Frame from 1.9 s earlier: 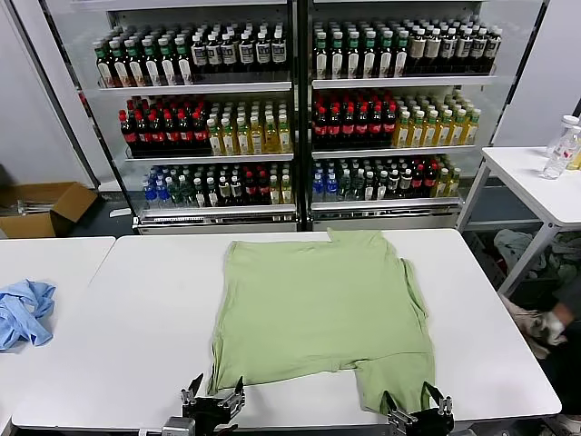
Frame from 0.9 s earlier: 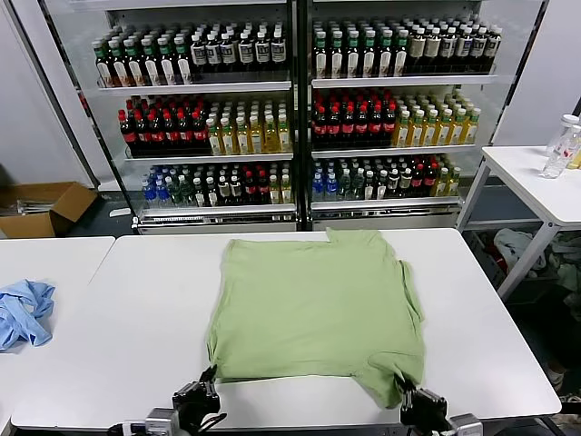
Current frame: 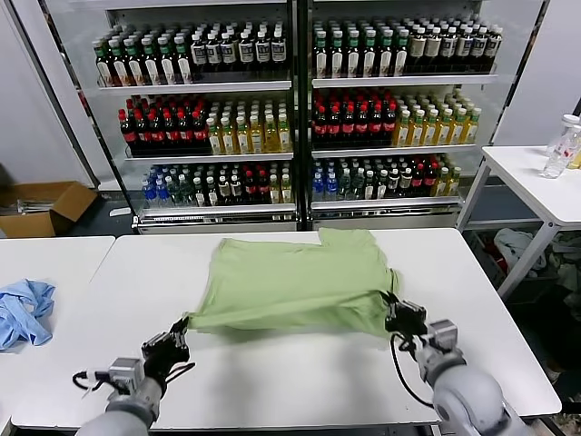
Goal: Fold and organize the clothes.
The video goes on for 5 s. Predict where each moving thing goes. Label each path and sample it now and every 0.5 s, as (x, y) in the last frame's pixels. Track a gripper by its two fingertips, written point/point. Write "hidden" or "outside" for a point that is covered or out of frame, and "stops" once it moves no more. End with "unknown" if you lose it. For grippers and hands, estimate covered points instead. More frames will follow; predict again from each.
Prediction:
light green shirt: (300, 284) (302, 282) (303, 282) (304, 282) (305, 284) (301, 302) (298, 321) (298, 324) stops
robot's left gripper: (183, 321)/(185, 321) (201, 297)/(204, 297) (198, 299)/(217, 301) (191, 313)/(221, 315) (205, 312)/(216, 313) (205, 320)/(207, 320) (196, 358)/(198, 358) (173, 336)/(195, 337) (181, 286)/(215, 286) (190, 276)/(215, 276) (202, 286)/(209, 286)
robot's right gripper: (385, 283)/(382, 284) (381, 269)/(376, 271) (409, 286)/(384, 294) (424, 309)/(392, 315) (404, 322)/(392, 324) (396, 335)/(394, 335) (404, 348)/(400, 350) (414, 285)/(389, 290) (386, 246)/(357, 250) (363, 251)/(340, 254) (350, 255)/(342, 256)

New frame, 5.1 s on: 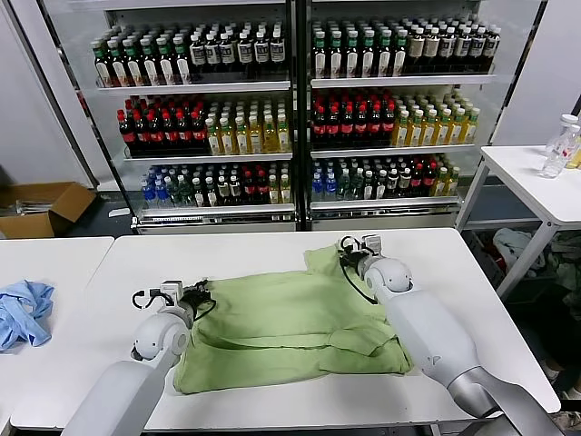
light green shirt: (294, 325) (294, 323) (293, 336) (293, 343) (274, 341) (243, 337) (211, 332) (212, 331) (234, 333) (247, 333) (246, 333)
robot's left gripper: (203, 287)/(206, 287) (201, 275)/(203, 275) (203, 294)/(205, 294) (196, 316)/(212, 318) (177, 335)/(198, 336) (199, 341)/(201, 341) (153, 318)/(155, 317) (124, 282)/(126, 281) (226, 286)/(227, 285) (254, 292)/(267, 288) (185, 311)/(217, 306)
robot's right gripper: (348, 254)/(343, 255) (355, 242)/(353, 242) (381, 274)/(379, 274) (396, 307)/(379, 311) (414, 316)/(379, 323) (423, 312)/(387, 319) (431, 307)/(394, 313) (428, 304)/(392, 311) stops

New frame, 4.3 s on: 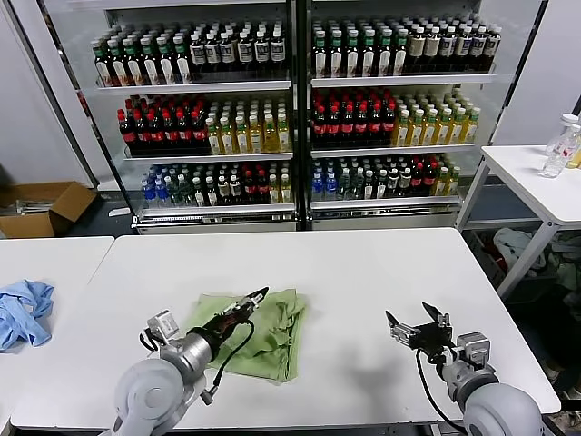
light green shirt: (247, 333) (246, 333) (246, 333) (245, 333) (222, 327) (141, 305) (130, 291) (211, 300) (229, 301) (231, 301) (258, 296)
robot's left gripper: (256, 294)/(262, 291) (208, 296)/(233, 293) (179, 324)/(210, 320) (194, 324)/(205, 321) (198, 315)/(200, 314) (104, 283)/(105, 282) (128, 270)/(129, 269) (243, 280)/(244, 280) (272, 269)/(289, 268) (181, 280)/(217, 273) (150, 292)/(188, 283)
robot's right gripper: (427, 306)/(392, 313) (424, 305)/(389, 312) (427, 304)/(391, 311) (428, 304)/(393, 311) (435, 302)/(398, 309) (432, 297)/(395, 303) (429, 294)/(393, 301) (427, 291)/(390, 298) (403, 287)/(369, 294) (318, 289)/(288, 294) (285, 293)/(269, 295)

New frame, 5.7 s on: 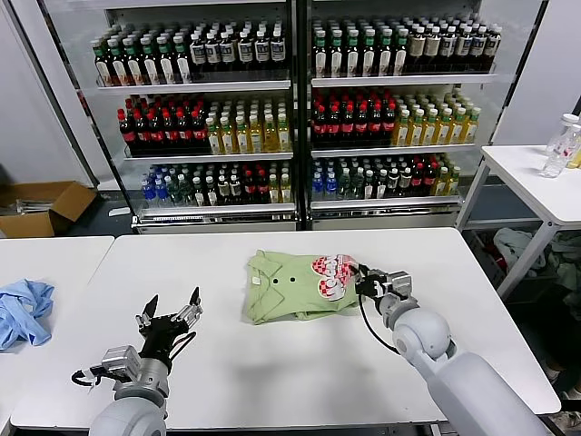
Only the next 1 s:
robot's left gripper: (156, 298)/(194, 289) (163, 296)/(202, 290) (169, 295)/(210, 291)
robot's right gripper: (352, 271)/(349, 271) (385, 255)/(363, 260) (421, 261)/(382, 268)

